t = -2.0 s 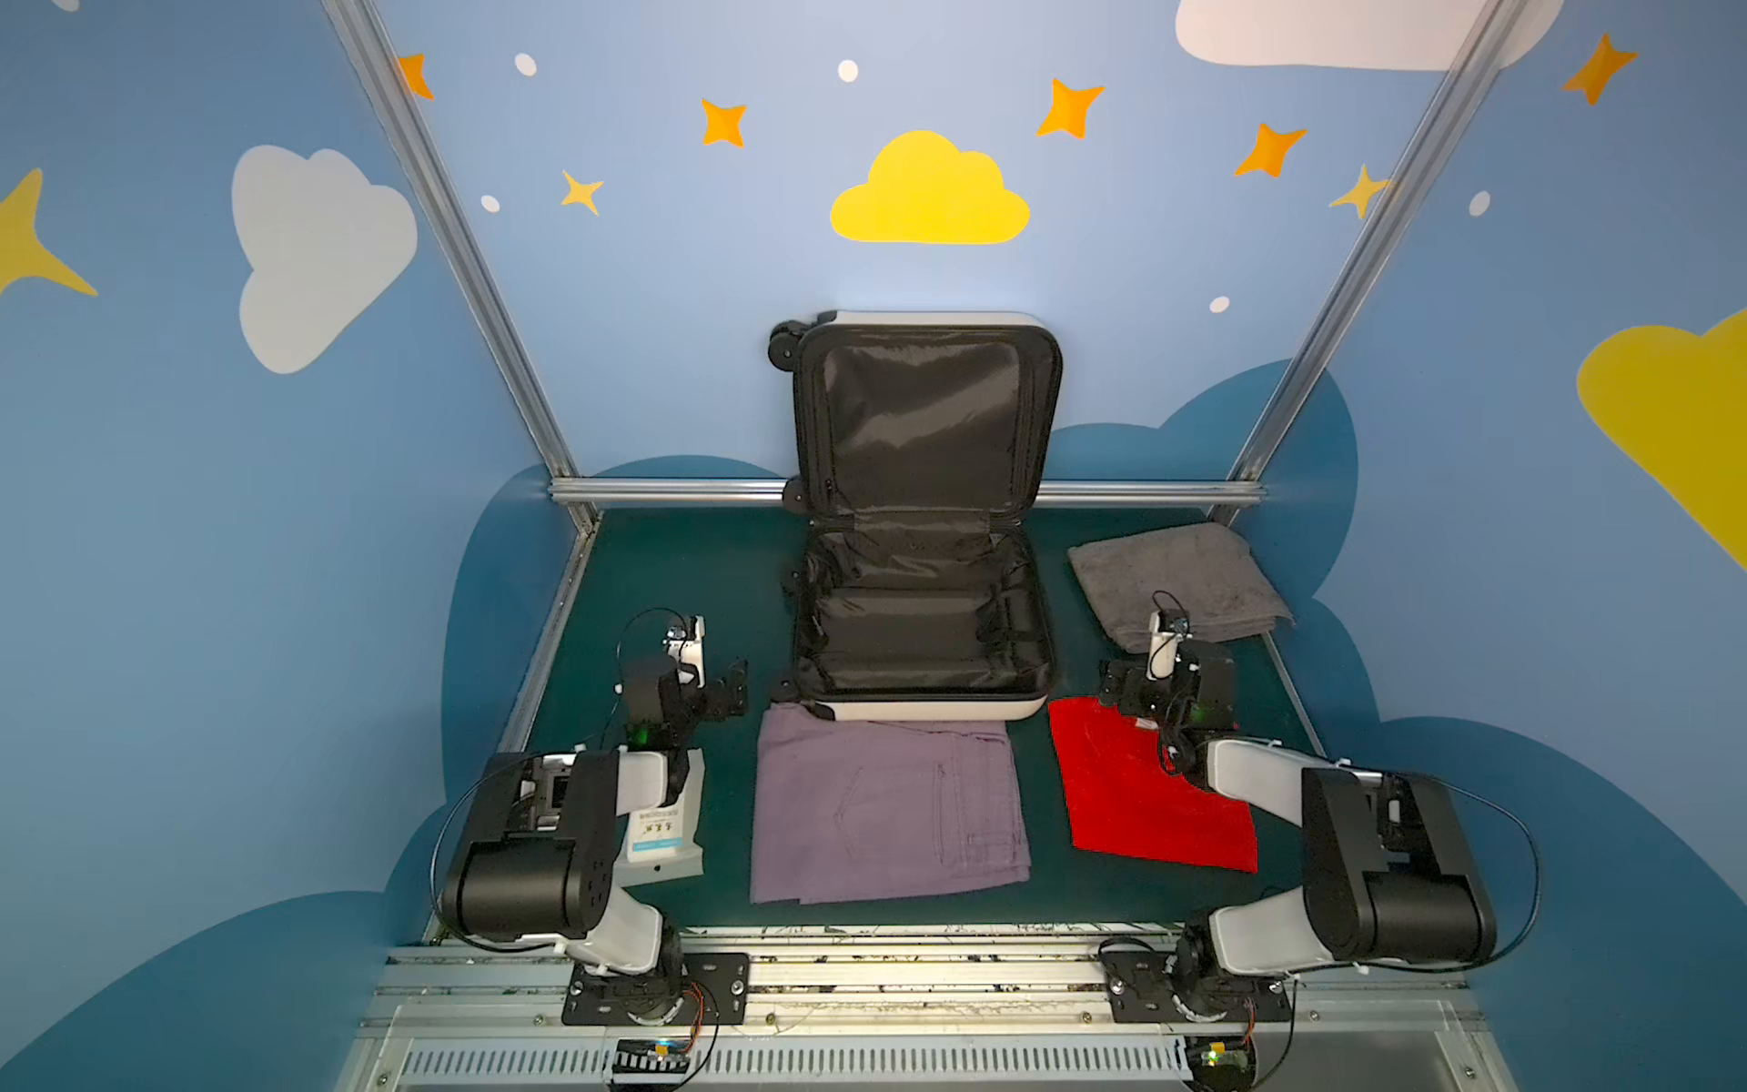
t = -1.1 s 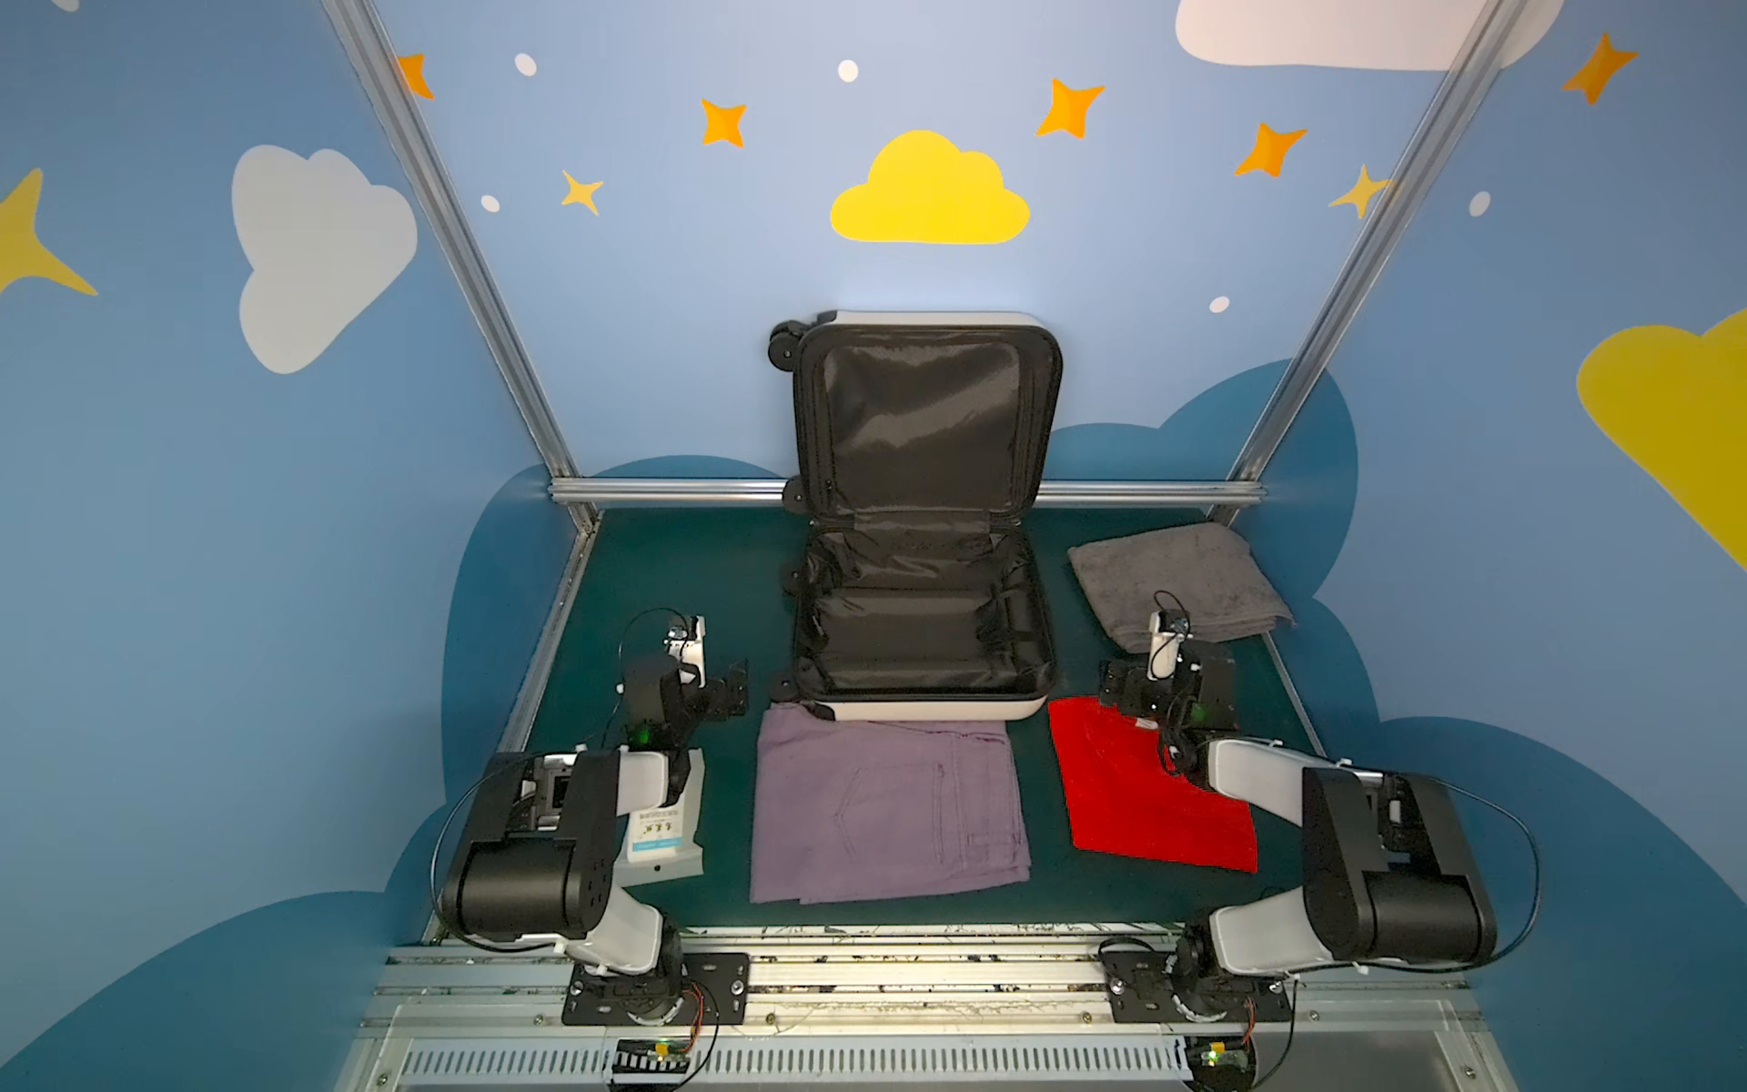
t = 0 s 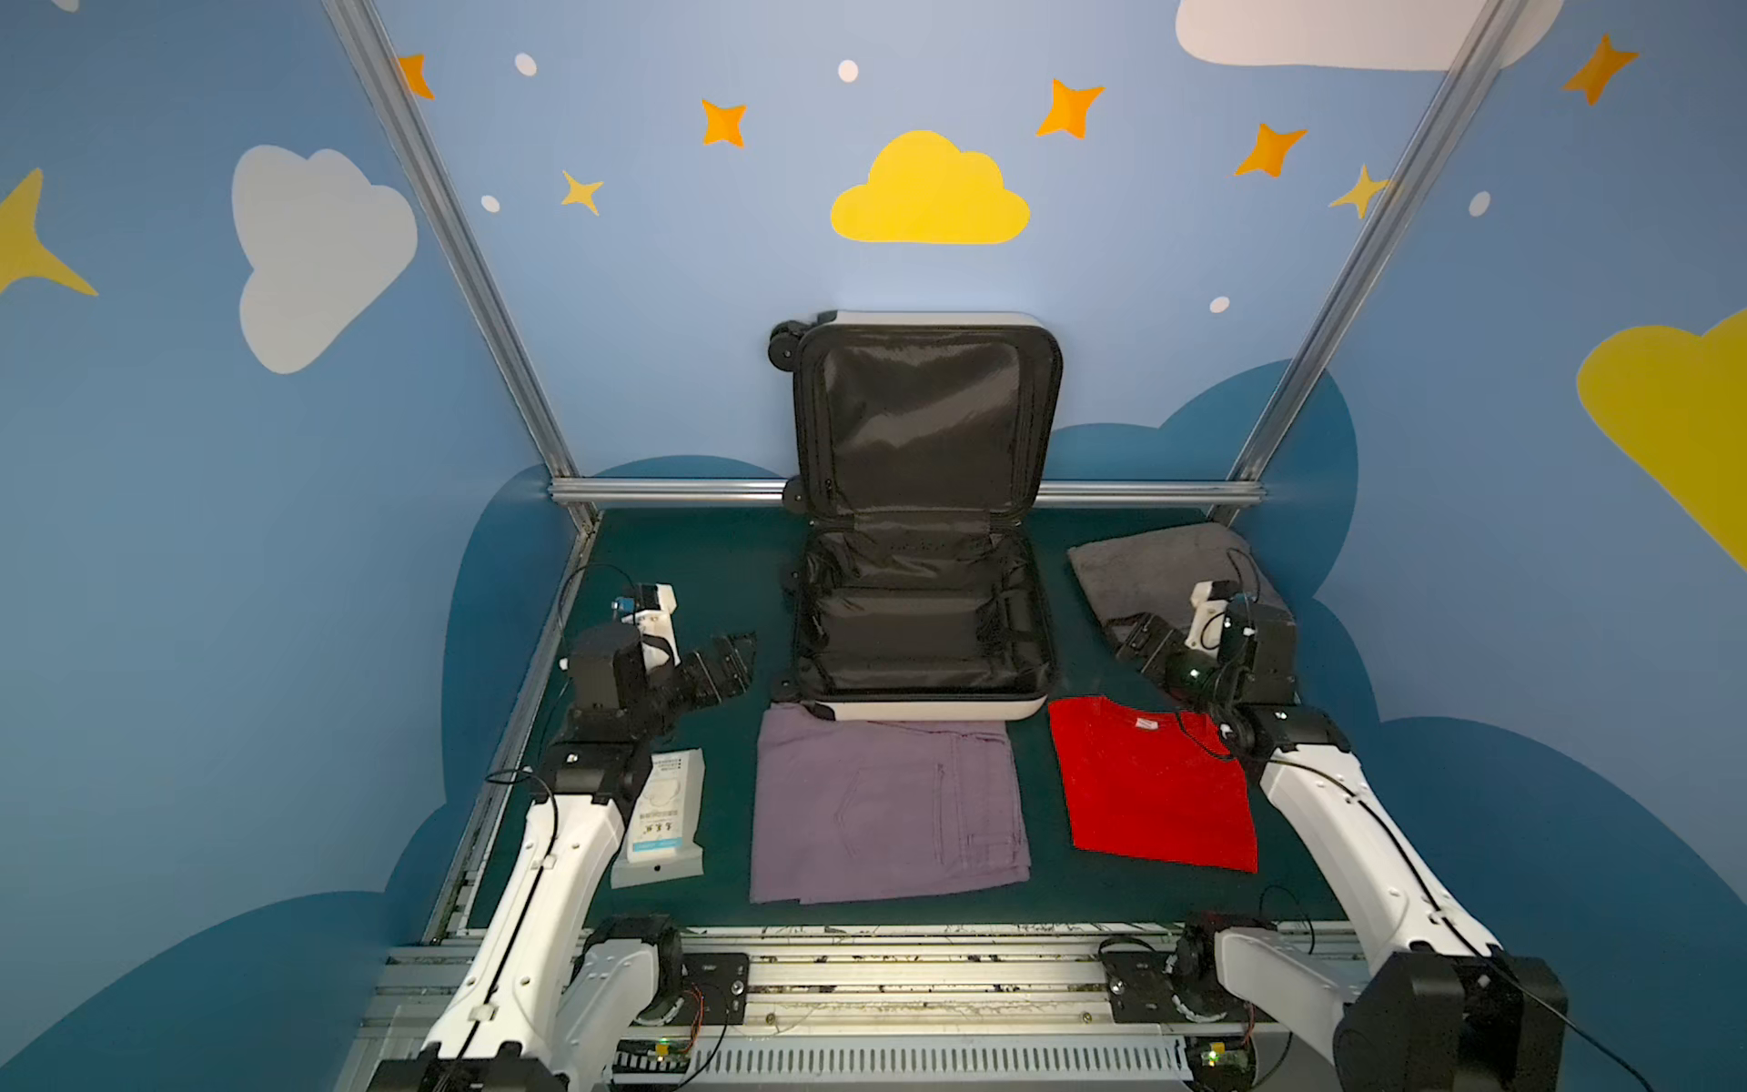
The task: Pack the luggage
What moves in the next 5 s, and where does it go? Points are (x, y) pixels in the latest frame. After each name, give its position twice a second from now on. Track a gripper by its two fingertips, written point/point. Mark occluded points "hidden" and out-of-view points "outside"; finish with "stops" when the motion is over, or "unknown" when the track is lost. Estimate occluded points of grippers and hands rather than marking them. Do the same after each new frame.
folded purple trousers: (887, 805) (887, 805) (887, 805) (887, 805) (887, 805) (887, 805) (872, 805) (858, 779) (882, 680) (934, 598) (925, 606)
left gripper: (751, 636)/(751, 682) (792, 740)/(781, 781) (800, 753)/(792, 789) (800, 767)/(794, 800) (805, 764)/(797, 794) (805, 773)/(800, 784) (792, 761)/(788, 770) (779, 709)/(776, 717) (803, 612)/(803, 620) (849, 549)/(849, 557) (857, 565)/(857, 576)
right gripper: (1127, 617)/(1117, 658) (1051, 710)/(1054, 751) (996, 778)/(1007, 803) (980, 778)/(983, 803) (974, 784)/(977, 805) (985, 800)/(988, 808) (966, 794)/(969, 802) (949, 763)/(951, 772) (977, 680)/(980, 688) (1021, 592)/(1024, 601) (994, 590)/(996, 598)

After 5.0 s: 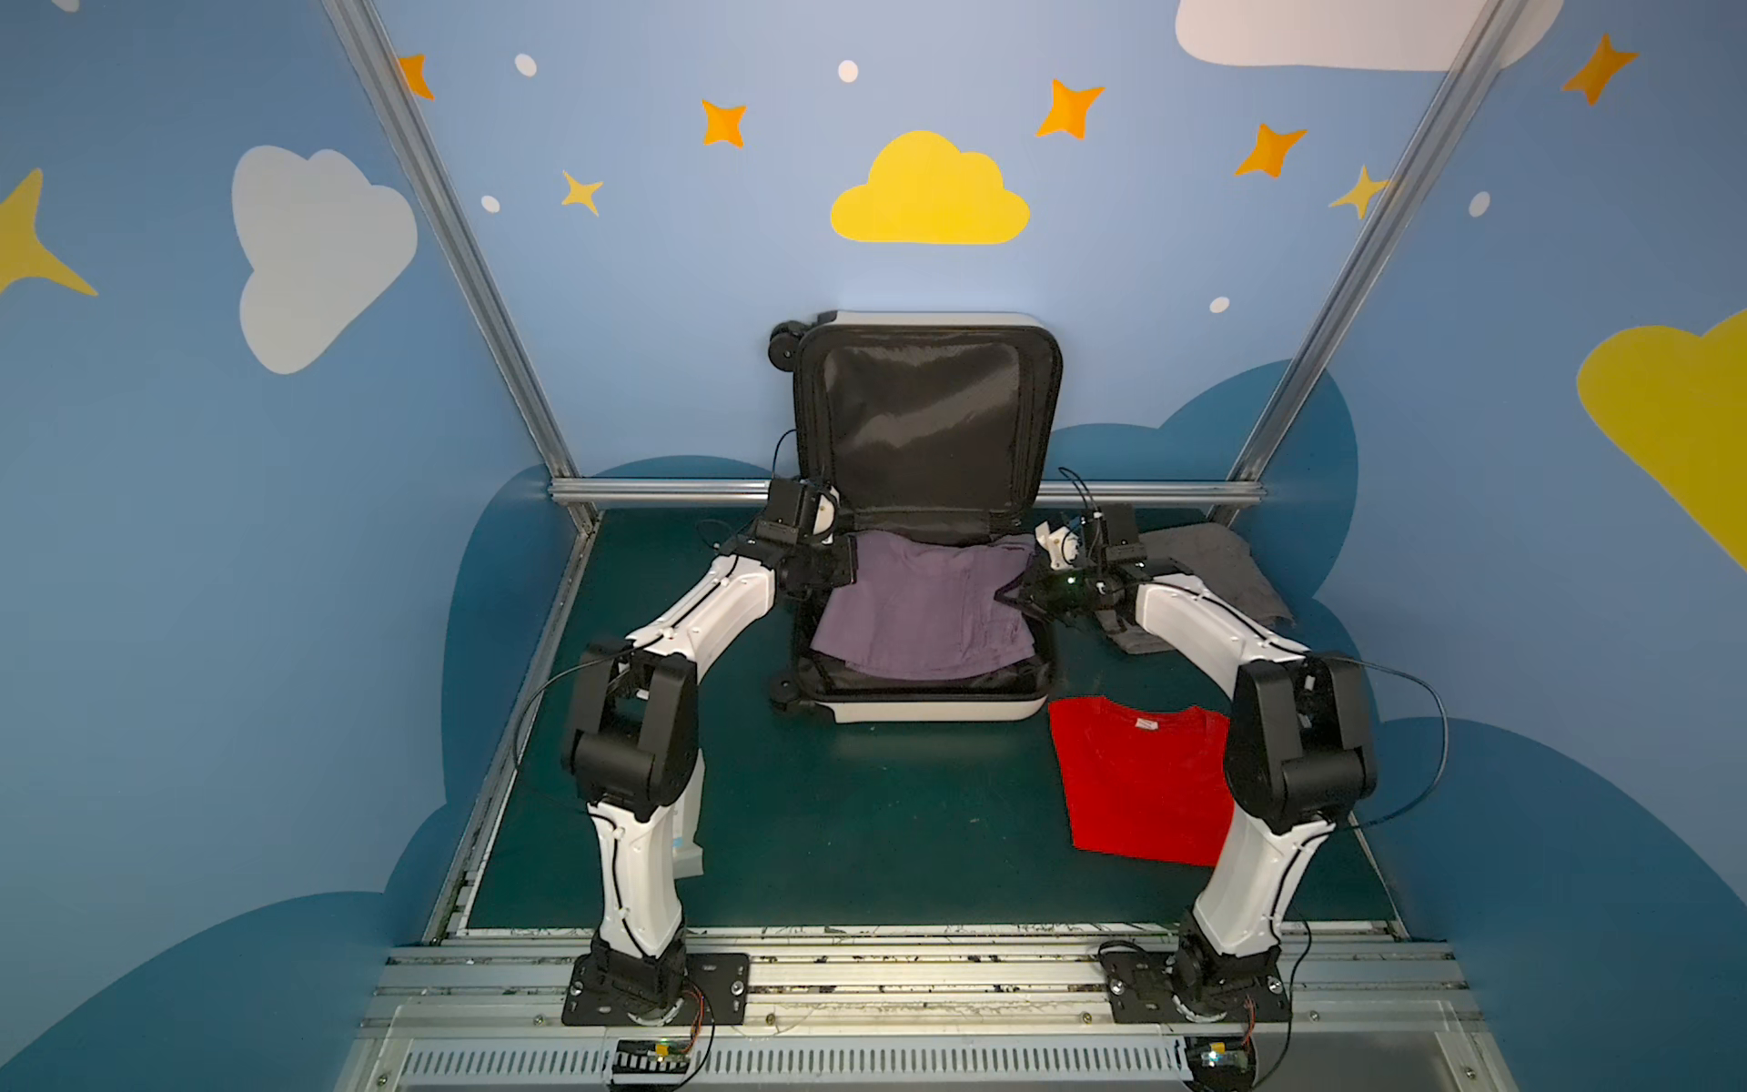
left gripper: (857, 565)/(857, 576) (862, 558)/(862, 576) (868, 553)/(868, 578) (879, 562)/(880, 589) (890, 571)/(893, 601) (886, 559)/(888, 591) (883, 547)/(883, 581) (879, 535)/(879, 571) (879, 541)/(880, 577) (879, 546)/(884, 581) (890, 554)/(895, 590)
right gripper: (994, 590)/(996, 598) (1001, 575)/(1005, 589) (1004, 566)/(1008, 585) (985, 582)/(984, 602) (966, 598)/(961, 620) stops

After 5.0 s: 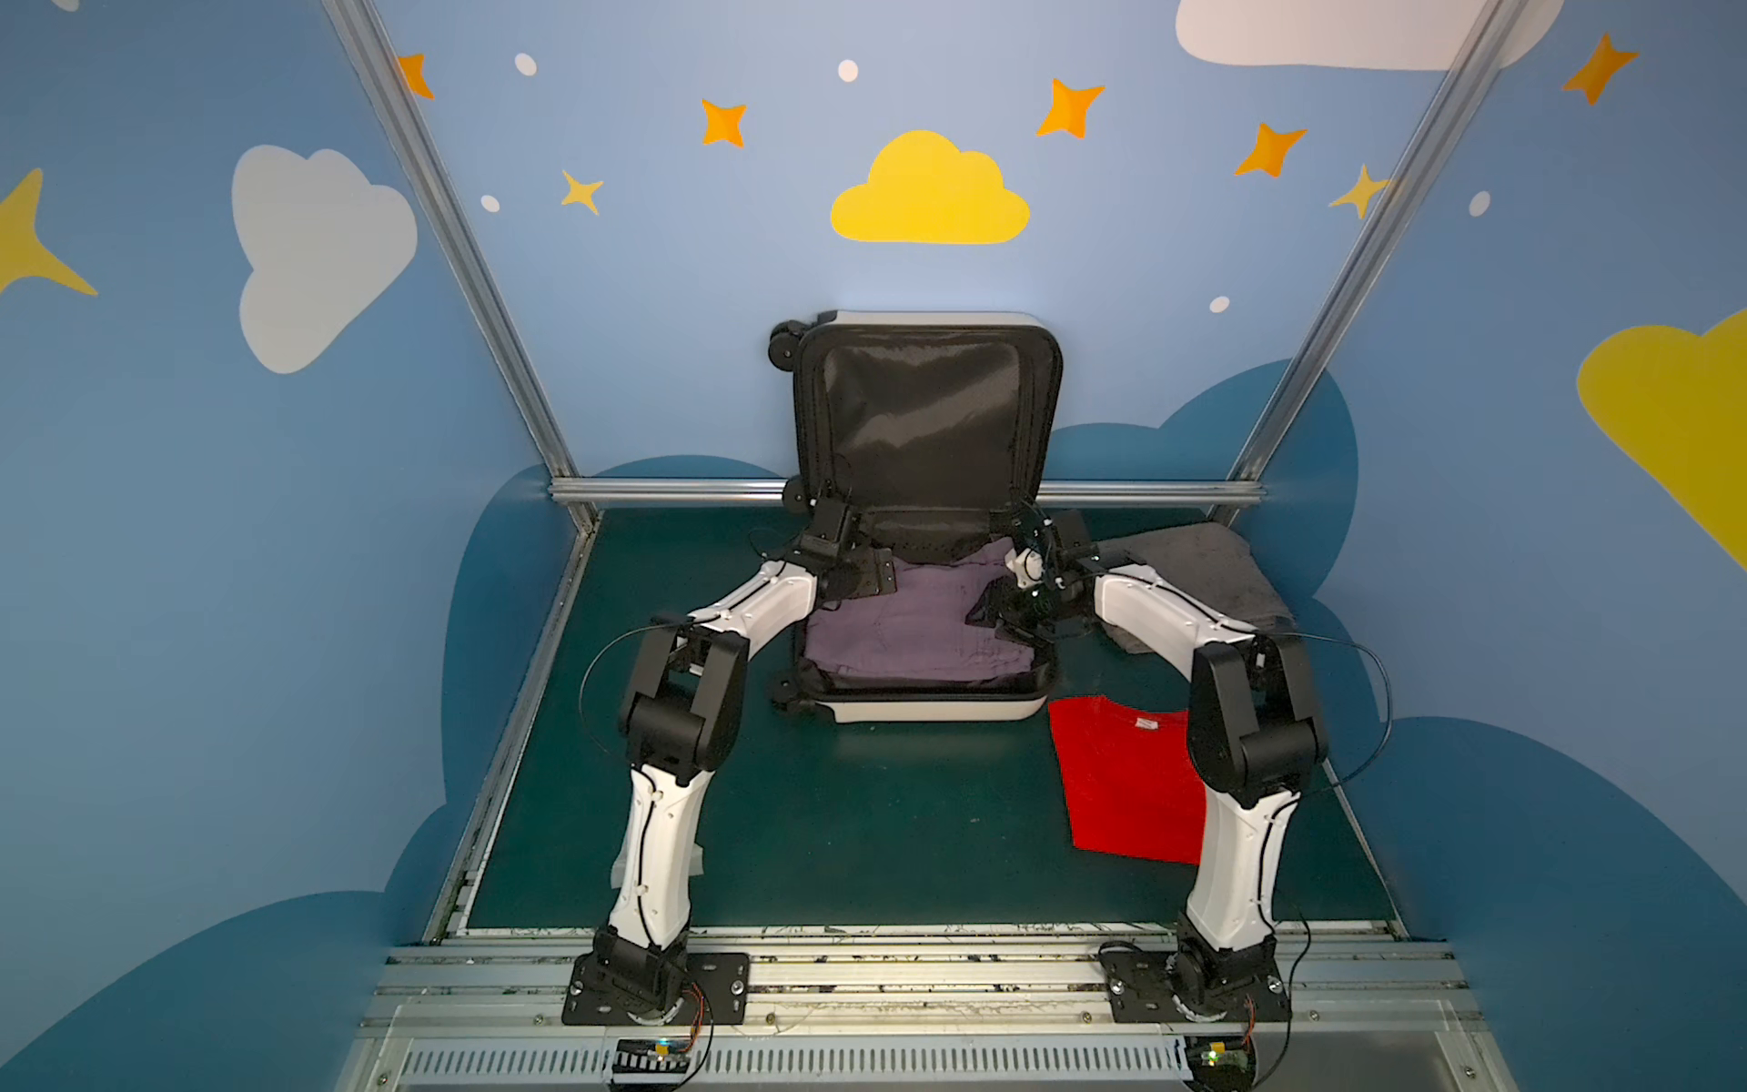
left gripper: (890, 554)/(895, 590) (884, 538)/(890, 562) (868, 508)/(873, 535) (871, 535)/(879, 565) (864, 544)/(872, 572) (867, 550)/(871, 580) (875, 544)/(864, 579) (895, 534)/(891, 567) (872, 528)/(869, 560) (884, 519)/(882, 554) (925, 508)/(923, 546)

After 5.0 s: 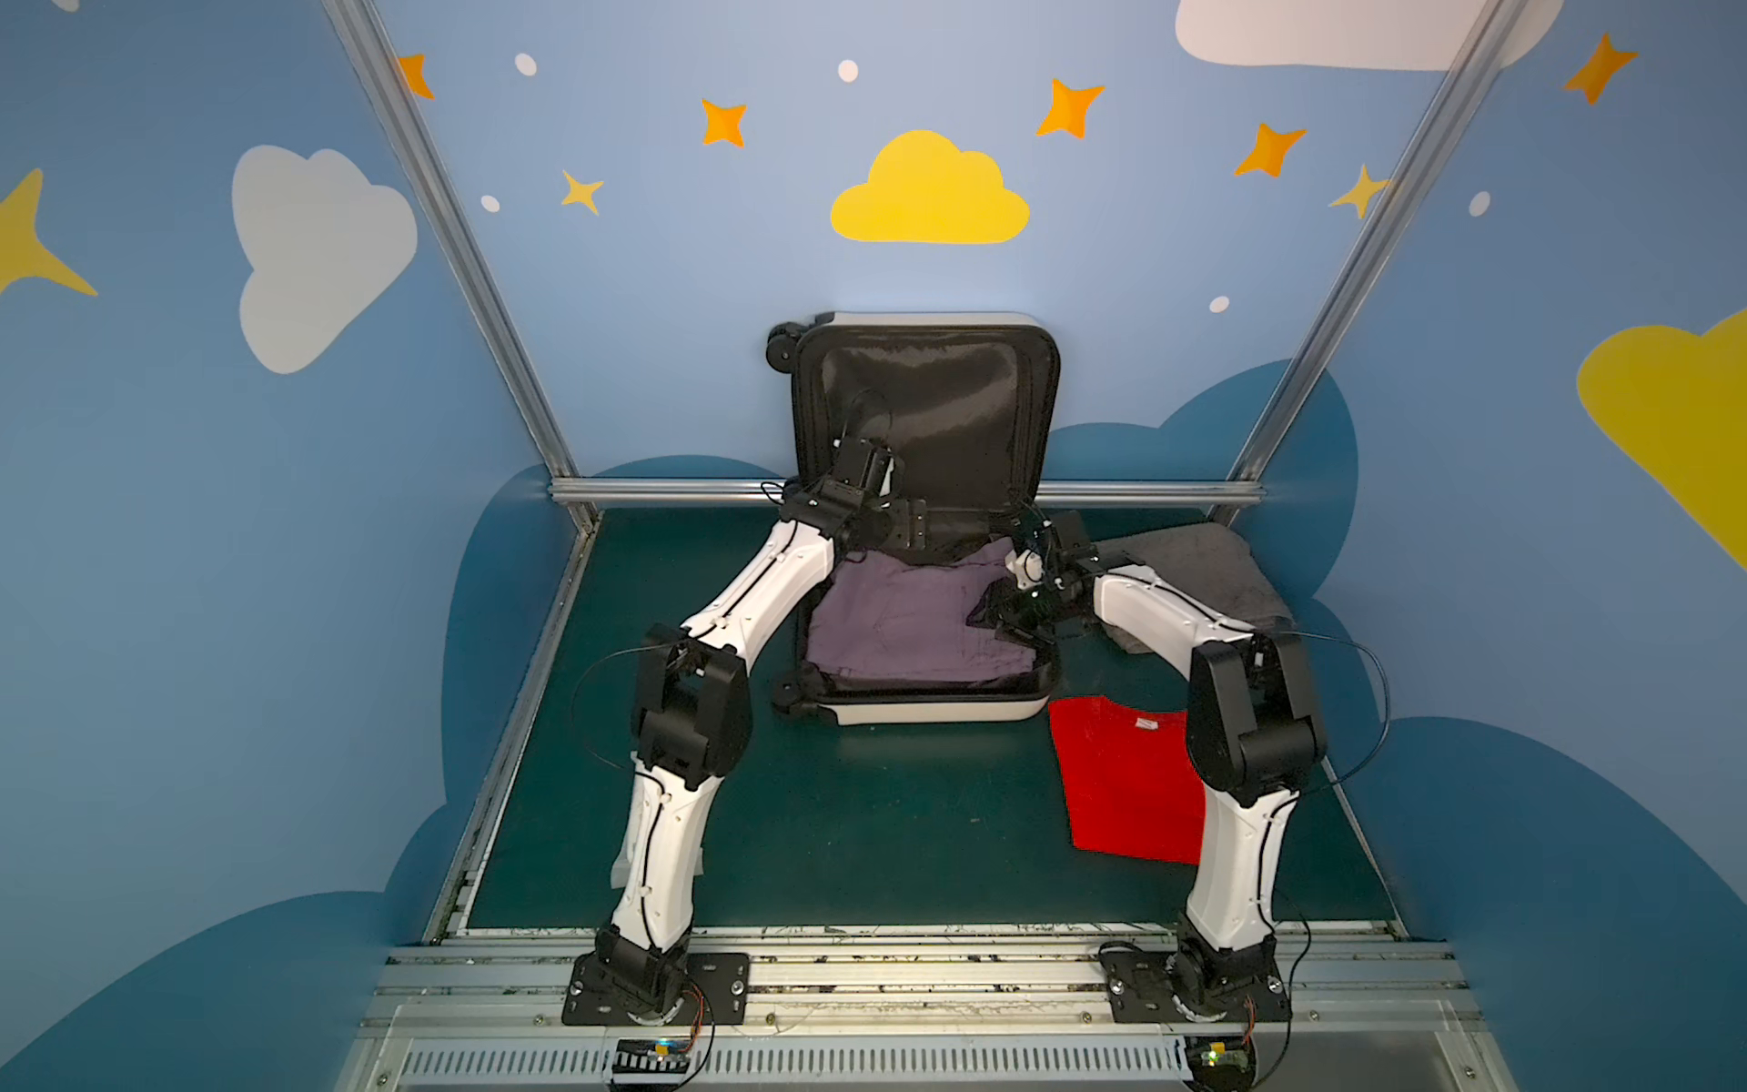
left gripper: (925, 508)/(923, 546) (904, 538)/(904, 571) (895, 546)/(898, 579) (895, 530)/(898, 560) (904, 541)/(906, 573) (887, 565)/(890, 595) (964, 579)/(958, 606) (1073, 751)/(1067, 784) (1102, 776)/(1097, 809) (1117, 783)/(1112, 800) (1080, 792)/(1077, 804)
right gripper: (972, 603)/(969, 622) (972, 603)/(966, 622) (972, 603)/(966, 622) (983, 584)/(980, 609) (1032, 568)/(1032, 595) (1106, 633)/(1127, 663) (1179, 688)/(1206, 729) (1231, 710)/(1256, 770) (1220, 705)/(1235, 761) (1209, 700)/(1227, 752) (1180, 695)/(1202, 744)

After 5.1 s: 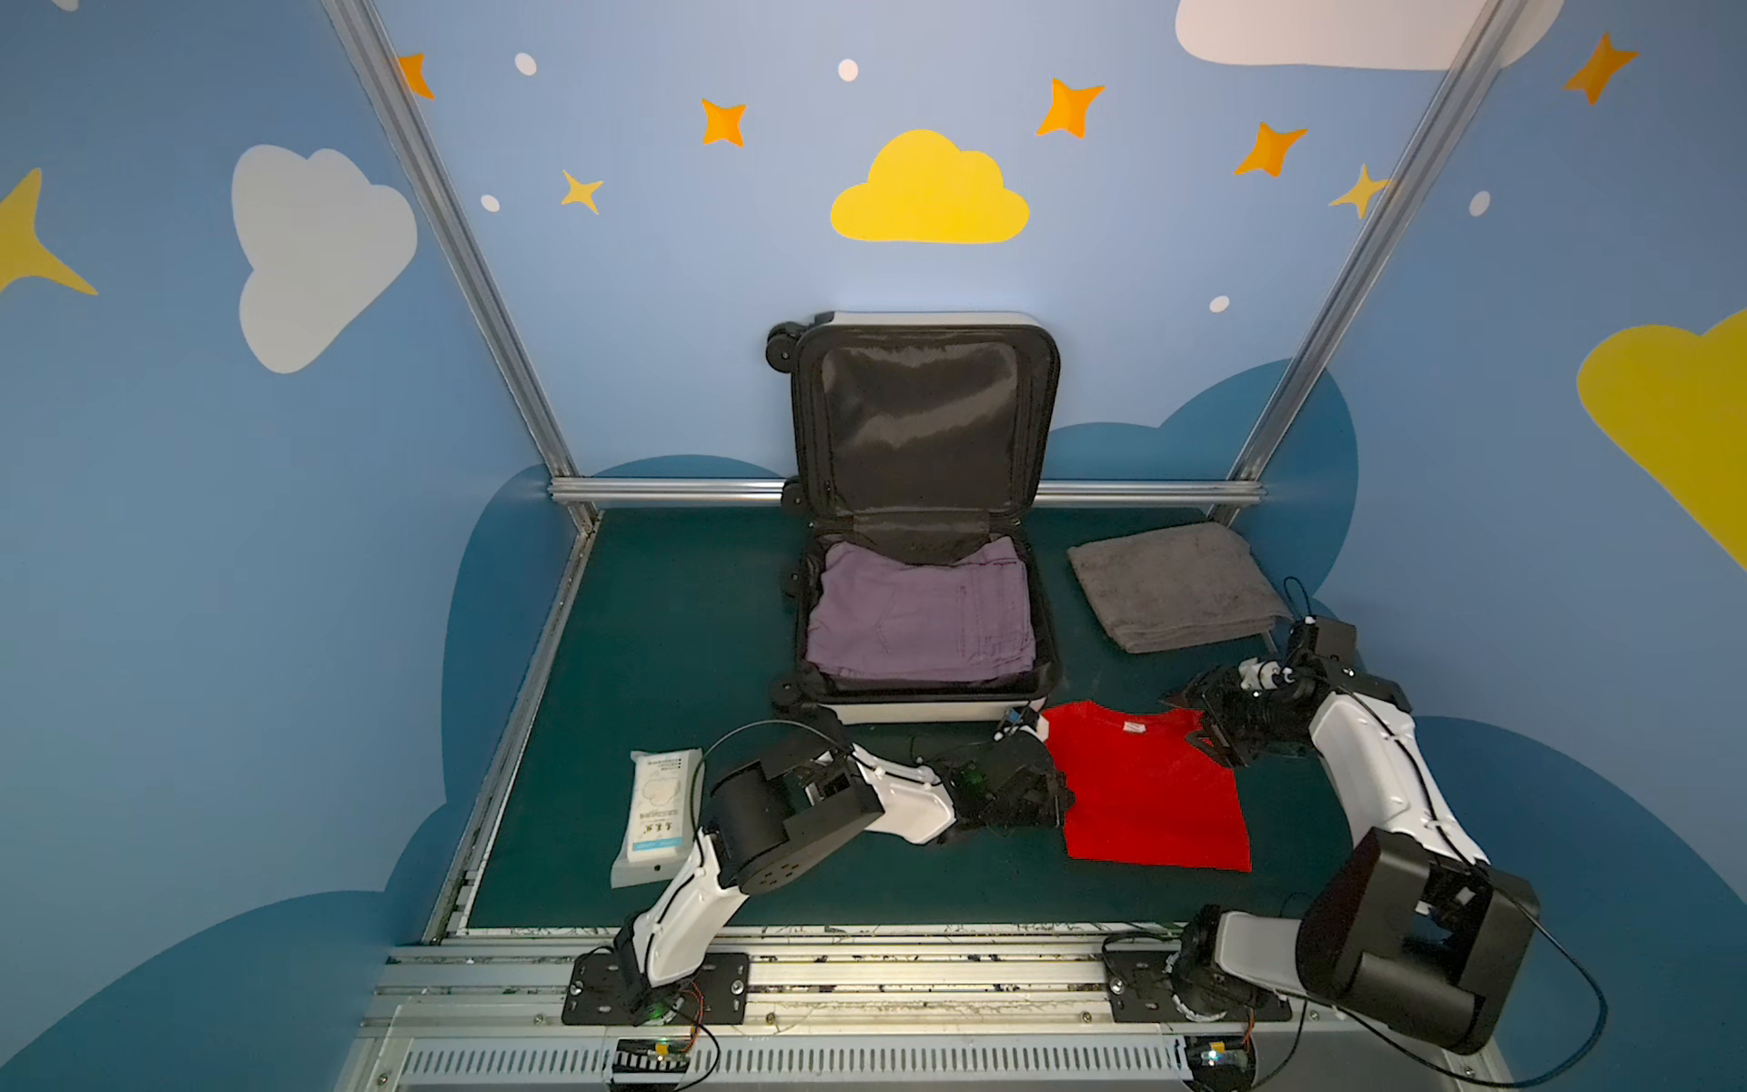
folded red T-shirt: (1146, 786) (1075, 801) (999, 803) (987, 804) (974, 805) (956, 769) (936, 678) (915, 622) stops
left gripper: (1070, 794)/(1067, 805) (1001, 810)/(998, 821) (925, 816)/(923, 827) (914, 819)/(912, 830) (904, 822)/(901, 833) (876, 778)/(874, 789) (854, 679)/(853, 690) (846, 623)/(846, 634) (861, 607)/(861, 629) (880, 592)/(878, 622) (896, 583)/(891, 613)
right gripper: (1174, 693)/(1196, 743) (1122, 712)/(1151, 750) (1097, 745)/(1125, 781) (1070, 766)/(1085, 788) (1043, 786)/(1045, 794) (1037, 745)/(1040, 753) (1017, 648)/(1019, 656) (982, 588)/(984, 596) (971, 581)/(974, 591) stops

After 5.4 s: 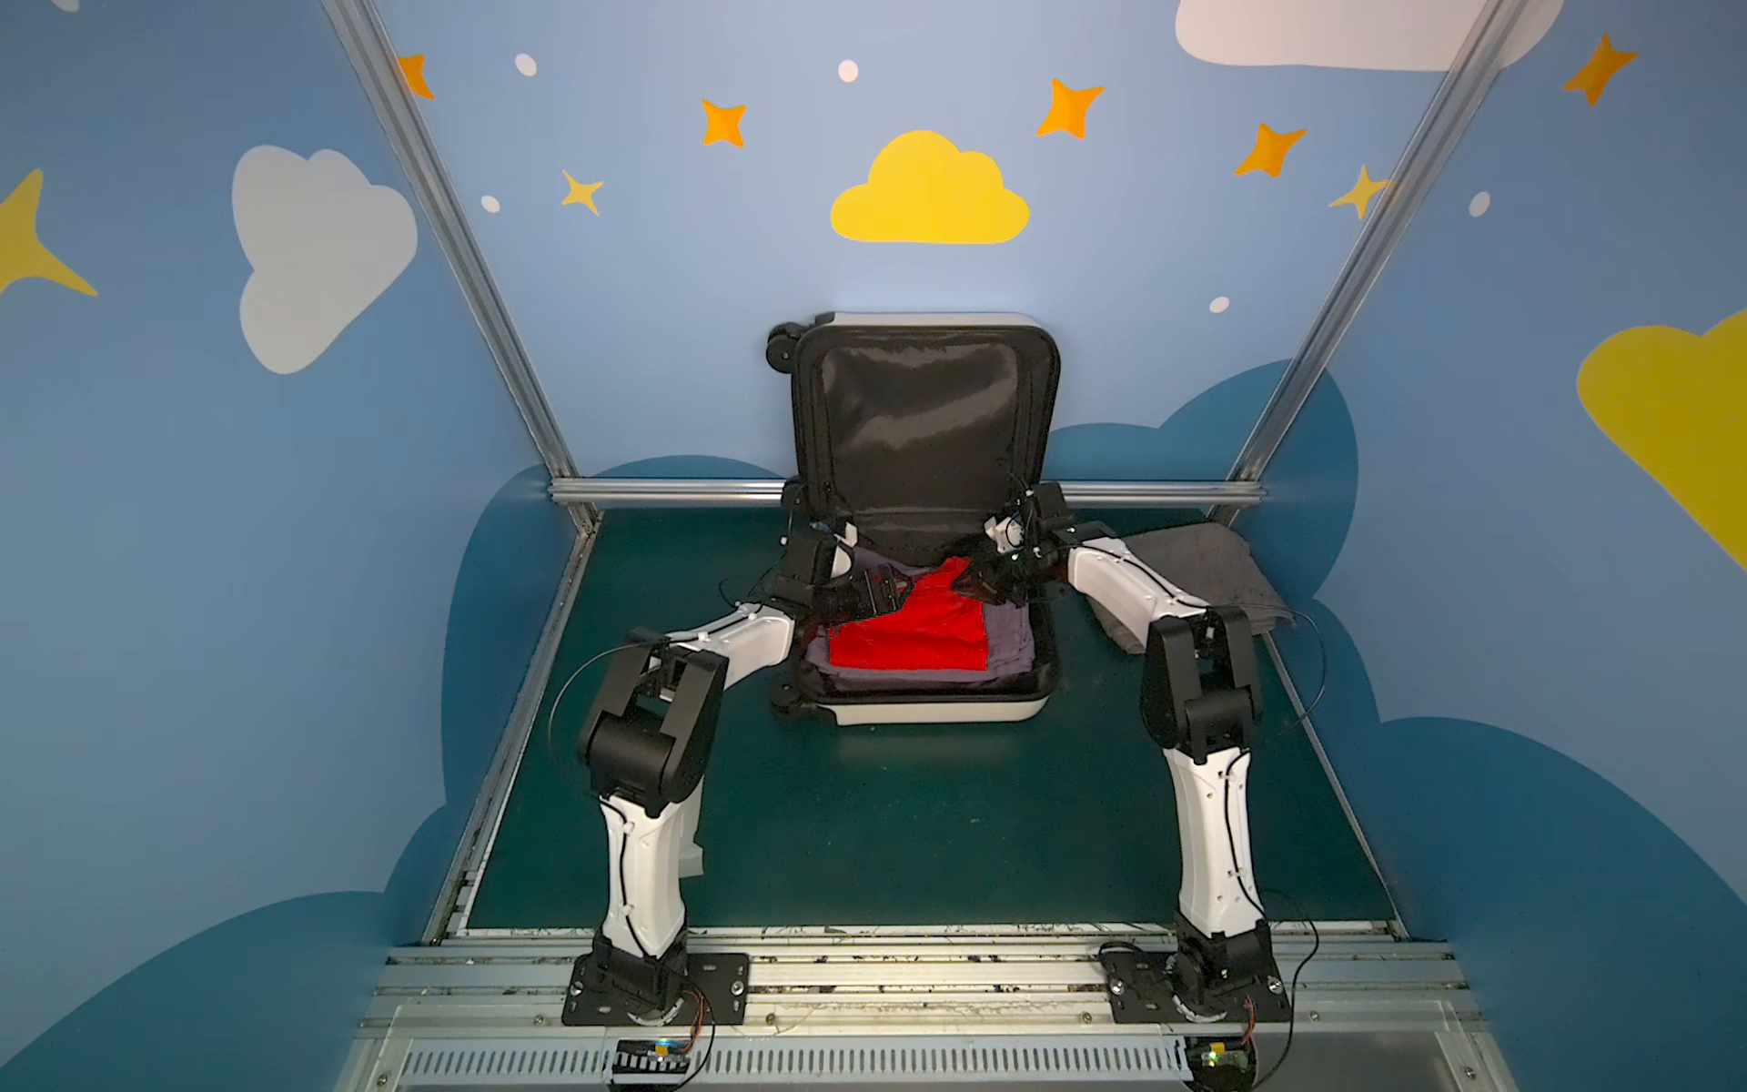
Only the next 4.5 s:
folded grey towel: (1176, 587) (1176, 587) (1176, 587) (1176, 587) (1175, 590) (1172, 618) (1169, 667) (1171, 702) stops
left gripper: (909, 576)/(901, 606) (904, 571)/(895, 598) (898, 527)/(906, 565) (953, 598)/(944, 631) (984, 615)/(969, 648) (1016, 619)/(1000, 652) (1048, 657)/(1033, 690) (1075, 723)/(1062, 756) (1114, 753)/(1103, 786) (1136, 745)/(1125, 775)
right gripper: (955, 568)/(961, 592) (961, 557)/(972, 581) (1081, 557)/(1103, 584) (1114, 603)/(1138, 631) (1124, 580)/(1147, 604) (1126, 627)/(1148, 655) (1137, 672)/(1160, 708) (1149, 693)/(1174, 732) (1179, 702)/(1198, 743) (1171, 723)/(1190, 756)

